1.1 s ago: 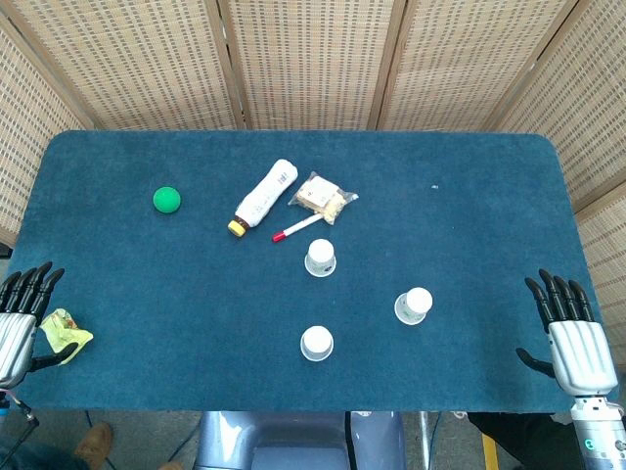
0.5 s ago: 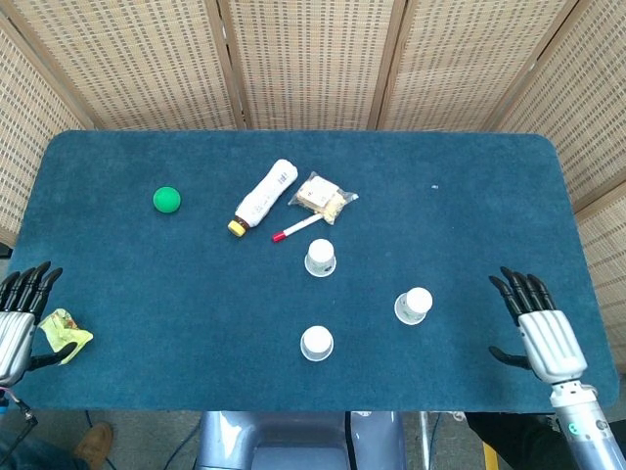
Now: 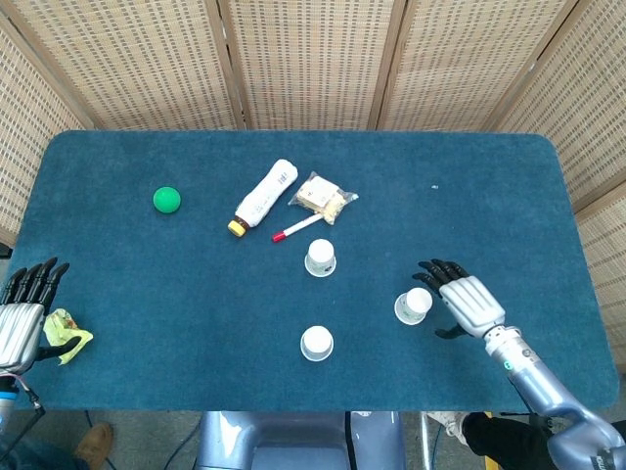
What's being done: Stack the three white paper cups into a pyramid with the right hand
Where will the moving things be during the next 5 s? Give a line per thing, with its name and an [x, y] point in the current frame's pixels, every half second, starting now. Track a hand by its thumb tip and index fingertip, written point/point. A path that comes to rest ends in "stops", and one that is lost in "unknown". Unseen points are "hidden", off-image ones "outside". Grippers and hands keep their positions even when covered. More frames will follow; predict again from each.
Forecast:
white paper cup: [413, 306] [414, 306] [396, 273] [371, 259] [361, 258] [362, 258] [362, 258] [362, 258] hidden [362, 258] [362, 258]
white paper cup: [317, 344] [317, 344] [317, 344] [317, 344] [317, 344] [317, 344] [318, 345] [322, 351] [328, 281] [338, 249] [341, 249]
left robot hand: [80, 338]/[68, 263] [85, 337]/[76, 263] stops
right robot hand: [436, 332]/[413, 276] [423, 320]/[410, 289] [402, 285]/[393, 255] [375, 270]/[363, 241] [365, 293]/[340, 255] [368, 332]/[322, 279] [342, 367]/[296, 331] [337, 361]/[312, 339] [338, 296]/[323, 266] [346, 263]/[336, 232] [351, 260]/[336, 220]

